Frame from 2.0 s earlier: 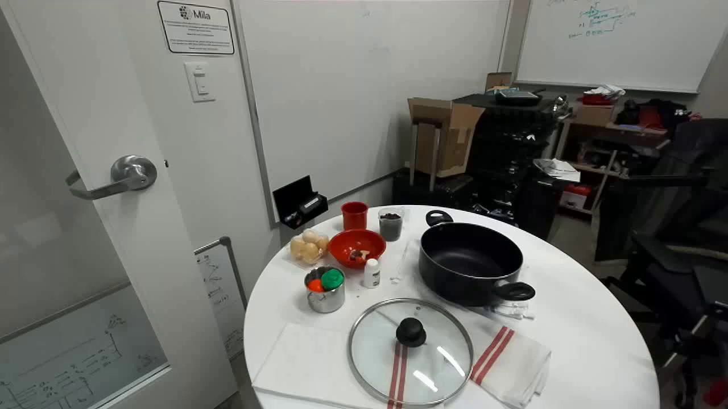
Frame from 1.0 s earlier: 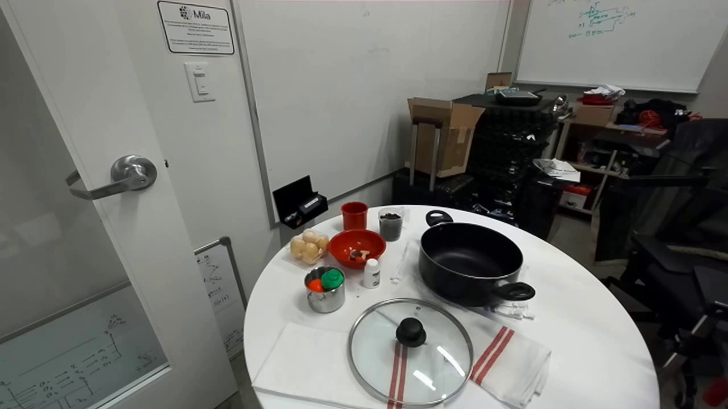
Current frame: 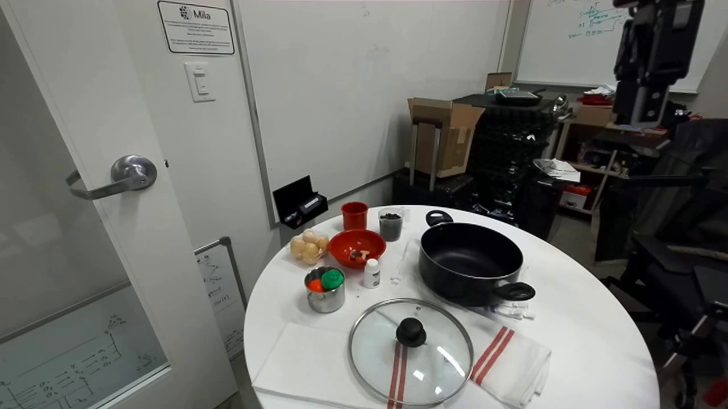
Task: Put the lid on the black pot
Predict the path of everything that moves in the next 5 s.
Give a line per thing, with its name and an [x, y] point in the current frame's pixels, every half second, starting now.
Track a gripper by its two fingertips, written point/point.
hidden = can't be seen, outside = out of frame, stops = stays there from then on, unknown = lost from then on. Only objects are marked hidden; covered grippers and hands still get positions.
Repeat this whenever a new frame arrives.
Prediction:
gripper: [620, 112]/[638, 126] [541, 157]/[551, 183] [487, 204]/[493, 235] [453, 238]/[455, 269] [434, 264]/[435, 296] [424, 285]/[426, 318] [420, 301]/[425, 333] [415, 308]/[422, 340] [411, 315]/[418, 346] [408, 321]/[412, 339] [404, 320]/[408, 336]

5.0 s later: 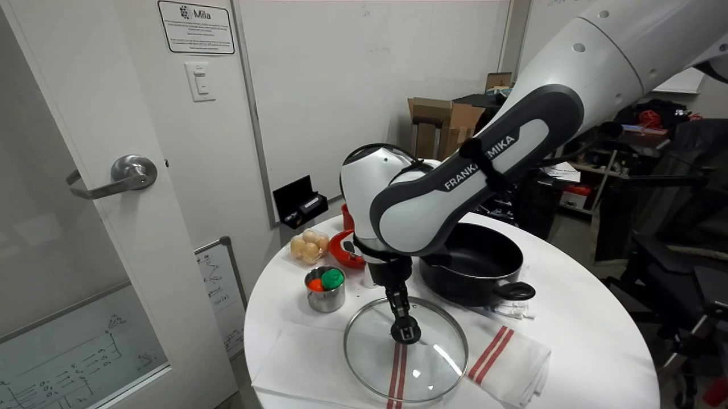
glass lid with black knob: [405, 348] [397, 324] [398, 300] [413, 273] [430, 250] [442, 241] [456, 235] [464, 237] [471, 238] [478, 240] [478, 240]
gripper: [404, 320]/[408, 336] [396, 297]/[400, 313] [398, 273]/[401, 288] [411, 246]/[411, 261] [432, 227]/[428, 239] [447, 221]/[440, 229] [460, 217]/[452, 223] [474, 217]/[464, 222] [482, 220]/[470, 225] [485, 224]/[472, 228] [486, 225]/[472, 229]

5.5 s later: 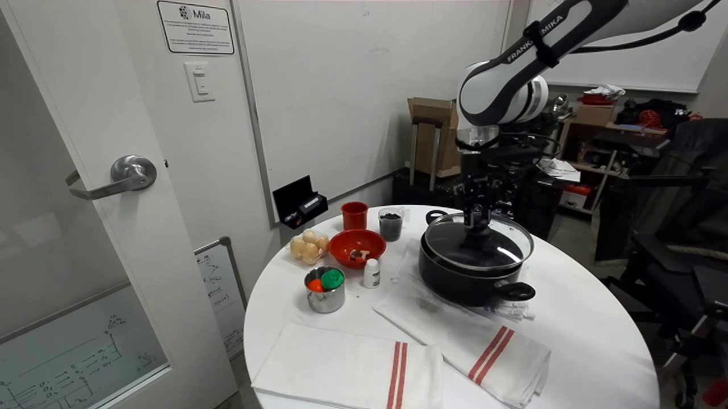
gripper: [486, 224]/[472, 228] [480, 225]/[466, 229] [476, 225]/[461, 229] [474, 226]/[460, 229] [475, 227]/[461, 230] [475, 231]/[461, 234] [475, 233]/[459, 235] [474, 235]/[459, 235] [475, 235]/[459, 234] [480, 235]/[464, 235] [484, 233]/[468, 233]

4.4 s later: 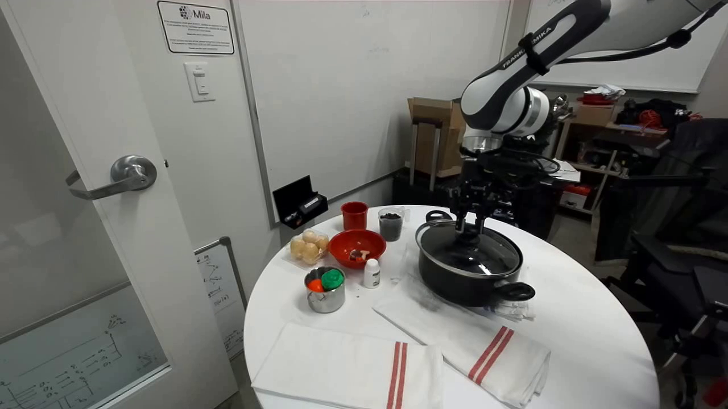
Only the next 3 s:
gripper: [478, 235]/[462, 234] [483, 234]/[467, 233] [485, 232]/[469, 232] [487, 231]/[471, 231] [488, 231]/[473, 232] [497, 222]/[469, 225] [497, 209]/[469, 213]

